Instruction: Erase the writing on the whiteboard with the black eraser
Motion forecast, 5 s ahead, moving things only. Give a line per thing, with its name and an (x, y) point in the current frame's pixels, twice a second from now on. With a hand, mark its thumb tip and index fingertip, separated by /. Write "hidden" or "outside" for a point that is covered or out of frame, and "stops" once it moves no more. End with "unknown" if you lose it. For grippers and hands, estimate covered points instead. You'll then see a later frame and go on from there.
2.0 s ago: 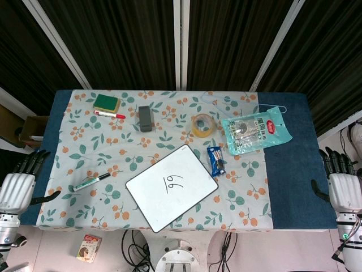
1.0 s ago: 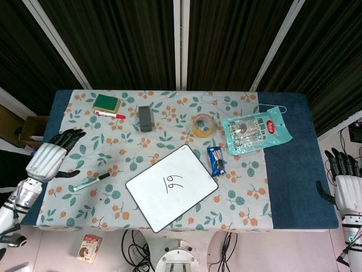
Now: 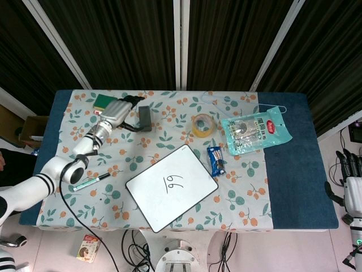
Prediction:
black eraser: (145, 118) (145, 118) (145, 118) (145, 118) (148, 121) (149, 129) (146, 140) stops
left robot hand: (144, 128)/(145, 98) (151, 110)/(149, 97) (149, 109)/(145, 97) (148, 114)/(144, 102) (153, 116)/(149, 104) (155, 119)/(152, 105) (149, 121)/(147, 108) (139, 141)/(152, 121) (139, 155)/(159, 134) (141, 150)/(156, 134) (143, 150)/(155, 136)
right robot hand: (326, 182)/(337, 151) (330, 182)/(340, 152) (332, 182)/(344, 152) (334, 182)/(346, 152) (334, 182)/(346, 152) (333, 183)/(345, 152) (330, 184)/(341, 153) (327, 184)/(337, 153) stops
human hand: (5, 163)/(2, 170) (10, 160)/(6, 166) (11, 159)/(7, 164) (62, 82)/(62, 87) (68, 70)/(64, 67) (54, 83)/(51, 79) (44, 97)/(43, 92) (24, 120)/(27, 116) (12, 125)/(16, 123) outside outside

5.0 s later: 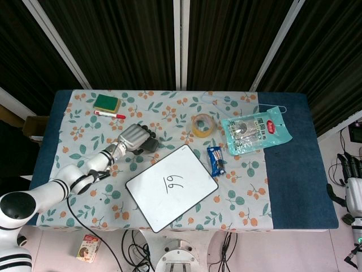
black eraser: (145, 141) (144, 141) (147, 138) (159, 162) (159, 188) (162, 194) (167, 192) (172, 187) (176, 181) (178, 171) (175, 160)
left robot hand: (143, 150)/(155, 136) (145, 148)/(154, 135) (148, 146)/(156, 131) (158, 169)/(169, 155) (158, 197)/(170, 183) (161, 202)/(173, 189) (166, 200)/(177, 187) (171, 195)/(183, 182) (176, 189)/(187, 175) (179, 179)/(189, 165) (177, 167)/(186, 153)
right robot hand: (328, 184)/(338, 154) (329, 184)/(339, 154) (329, 183)/(339, 154) (330, 182)/(340, 152) (331, 181)/(342, 151) (334, 182)/(346, 152) (336, 182)/(347, 152) (337, 181)/(349, 152) stops

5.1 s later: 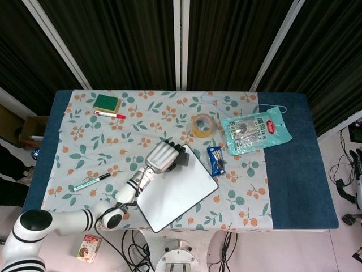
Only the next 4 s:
black eraser: (174, 158) (158, 166) (158, 181) (160, 177) (165, 163) (150, 147) (122, 152) (113, 157) (113, 157)
left robot hand: (176, 165)/(185, 150) (159, 173)/(168, 158) (159, 188)/(169, 174) (162, 184)/(172, 170) (167, 170)/(176, 155) (153, 155)/(159, 139) (125, 159)/(129, 142) (115, 164)/(120, 141) (114, 167)/(121, 133)
right robot hand: (338, 180)/(350, 151) (332, 181)/(343, 151) (332, 181)/(343, 152) (332, 182)/(343, 152) (332, 181)/(343, 152) (330, 182)/(340, 153) (326, 182)/(335, 153) stops

